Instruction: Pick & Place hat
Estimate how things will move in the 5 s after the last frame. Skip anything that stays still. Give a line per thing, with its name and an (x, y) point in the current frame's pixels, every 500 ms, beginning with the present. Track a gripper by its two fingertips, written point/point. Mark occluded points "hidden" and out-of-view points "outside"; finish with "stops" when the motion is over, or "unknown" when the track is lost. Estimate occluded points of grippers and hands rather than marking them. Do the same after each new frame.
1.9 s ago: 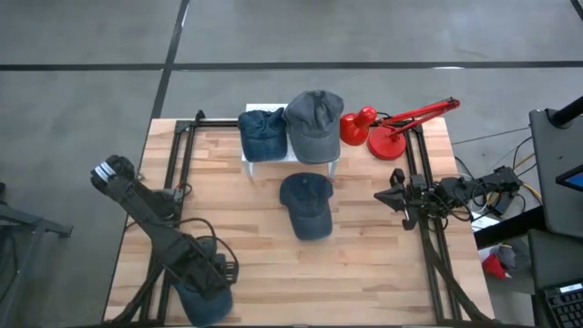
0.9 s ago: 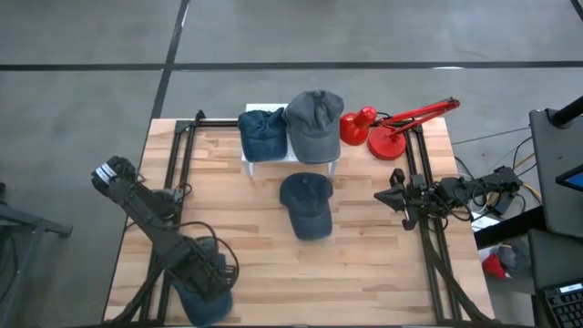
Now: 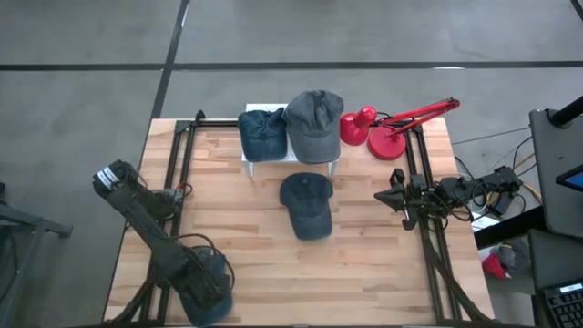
blue baseball cap: (203, 285) (203, 287) (203, 287) (202, 283) (210, 276) (224, 269) (238, 262) (245, 233) (250, 199) (251, 152) (248, 121)
robot's left gripper: (198, 294)/(210, 296) (186, 297)/(203, 299) (193, 294)/(210, 296) (197, 289)/(213, 290) (207, 280)/(217, 281) (221, 272)/(224, 272) (242, 265)/(243, 265) (259, 257)/(259, 257) (255, 207)/(255, 207) (247, 138)/(248, 138) (247, 115)/(248, 116)

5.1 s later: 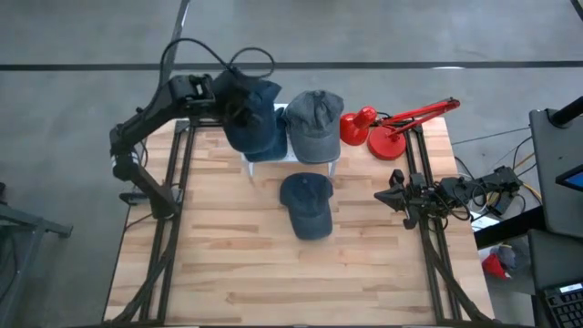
blue baseball cap: (248, 115) (254, 119) (260, 126) stops
robot's left gripper: (248, 112)/(249, 113) (253, 116)/(254, 116) (260, 122)/(260, 122) (265, 126)/(265, 126) (263, 124)/(266, 125) (260, 122)/(265, 124) (257, 119)/(263, 121) (255, 114)/(260, 116) (255, 109)/(260, 112) (259, 149)/(264, 153) (275, 187)/(281, 190)

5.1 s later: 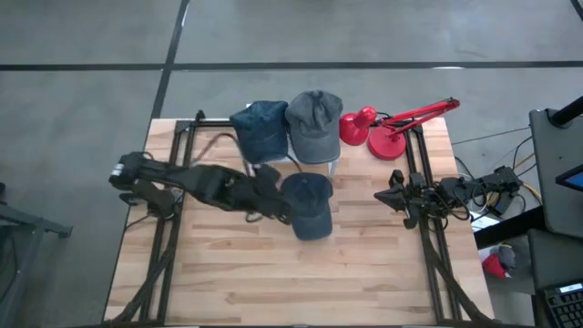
blue baseball cap: (307, 205) (307, 205) (307, 205) (307, 205) (307, 205) (307, 205) (307, 205) (307, 205) (308, 206) (309, 210) (308, 221)
robot's left gripper: (283, 192)/(290, 196) (305, 199)/(312, 201) (336, 199)/(342, 201) (336, 199)/(343, 201) (335, 200)/(342, 201) (333, 198)/(347, 200) (327, 195)/(341, 197) (314, 197)/(330, 198) (308, 192)/(323, 194) (305, 211)/(319, 213) (311, 223)/(312, 223)

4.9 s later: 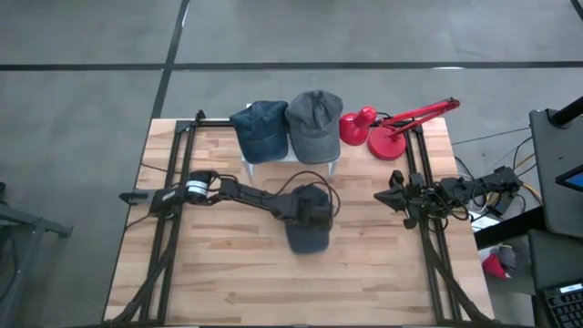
blue baseball cap: (309, 219) (306, 232) (310, 237) (313, 241) (314, 236) (298, 192) (265, 134) (257, 114) (260, 115) (261, 117) (263, 119)
robot's left gripper: (309, 221)/(313, 222) (312, 230)/(313, 230) (313, 233)/(313, 233) (314, 237)/(314, 237) (321, 232)/(321, 232) (294, 181)/(294, 181) (263, 123)/(263, 123) (254, 102)/(254, 102) (259, 103)/(259, 103) (262, 110)/(262, 110) (263, 111)/(265, 111)

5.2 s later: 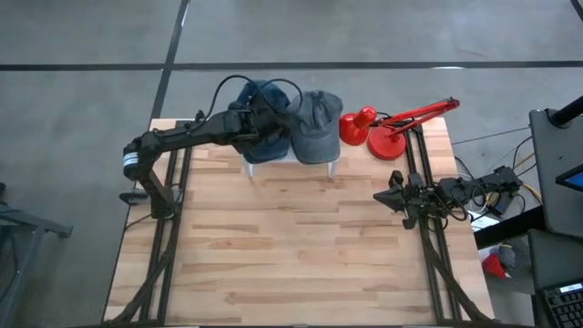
robot's left gripper: (265, 108)/(267, 108) (266, 106)/(268, 107) (264, 105)/(270, 107) (262, 102)/(271, 105) (260, 100)/(269, 103) (249, 110)/(258, 115) (251, 142)/(259, 148) (268, 180)/(274, 187) (249, 190)/(250, 198) (226, 187)/(225, 195) (222, 186)/(221, 195)

